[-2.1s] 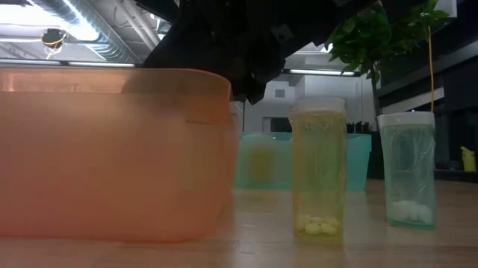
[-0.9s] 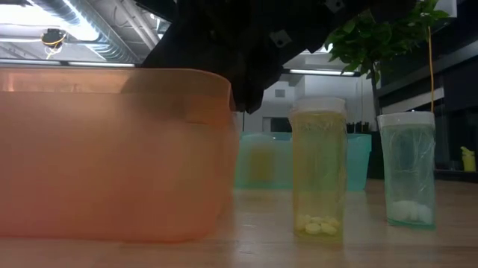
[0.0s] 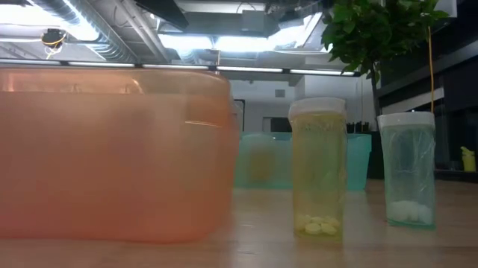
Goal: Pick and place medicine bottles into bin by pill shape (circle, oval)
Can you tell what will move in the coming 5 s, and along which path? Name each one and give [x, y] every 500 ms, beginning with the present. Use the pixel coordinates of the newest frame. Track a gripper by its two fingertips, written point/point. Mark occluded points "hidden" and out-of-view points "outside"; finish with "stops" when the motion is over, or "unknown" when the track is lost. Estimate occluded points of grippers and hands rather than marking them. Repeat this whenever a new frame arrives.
green pill bottle with white cap: [409, 170] [409, 170] [409, 170] [409, 170] [409, 170] [409, 170] [409, 170] [409, 170] [409, 170] [409, 170] [391, 170]
robot's left gripper: [187, 26]/[184, 23] [187, 26]/[184, 23] [172, 47]/[167, 47] [145, 69]/[142, 64] [133, 70]/[131, 64] [133, 75]/[132, 69] stops
robot's right gripper: outside outside/[455, 25] outside outside outside outside outside/[467, 30] outside/[441, 128] [460, 127]/[379, 141] [438, 139]/[361, 147] [392, 144]/[362, 148]

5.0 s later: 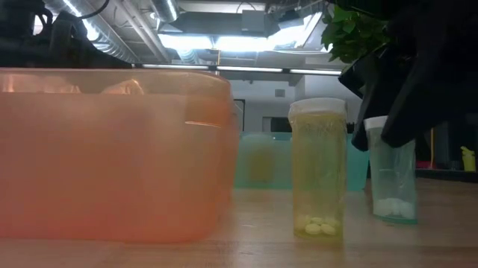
green pill bottle with white cap: [391, 170] [348, 91] [231, 10] hidden hidden hidden hidden hidden hidden hidden hidden
robot's right gripper: [392, 144]/[362, 148] [341, 68]/[329, 75] outside/[220, 3] [158, 53]/[165, 63] [147, 96]/[155, 101] [143, 112]/[151, 116] [142, 112]/[152, 116] [142, 112]/[152, 115] [145, 117]/[153, 119] [146, 119]/[154, 121] [147, 121]/[156, 123]

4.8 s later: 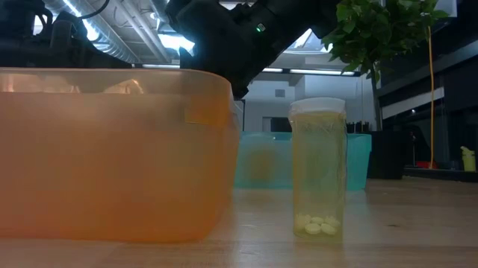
yellow pill bottle with white cap: [318, 168] [318, 168] [318, 168] [318, 168] [318, 168] [318, 168] [318, 168] [318, 168] [318, 168] [316, 163] [306, 137]
robot's right gripper: [148, 121]/[156, 123] [147, 121]/[156, 123] [142, 115]/[151, 118] [145, 119]/[153, 122] [141, 118]/[155, 122] [124, 85]/[146, 101] [225, 35]/[236, 57] [414, 78]/[366, 89] [370, 102]/[308, 125] [351, 127]/[294, 141] [328, 128]/[290, 138]

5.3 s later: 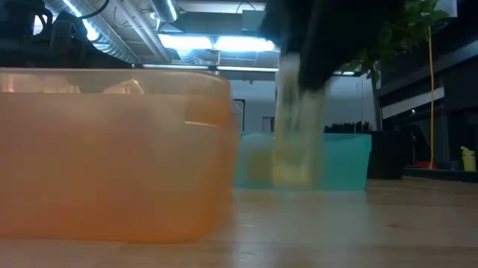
yellow pill bottle with white cap: [300, 121] [246, 25] [212, 32] [207, 46] [207, 55] hidden hidden hidden hidden hidden hidden
robot's right gripper: [305, 84]/[286, 97] outside outside/[203, 8] [206, 24]/[202, 38] [207, 25]/[203, 39] [206, 70]/[199, 79] [187, 107]/[182, 111] [187, 106]/[181, 111] [186, 113]/[180, 117] [184, 113]/[178, 117] [185, 113]/[175, 118]

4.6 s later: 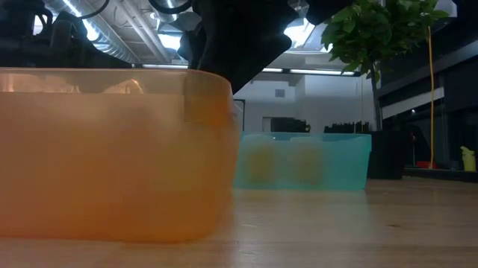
robot's right gripper: [184, 113]/[177, 117] [184, 112]/[174, 117] [168, 68]/[162, 79] outside outside/[294, 4] outside/[363, 19] [386, 54]/[373, 66] [380, 69]/[371, 77] stops

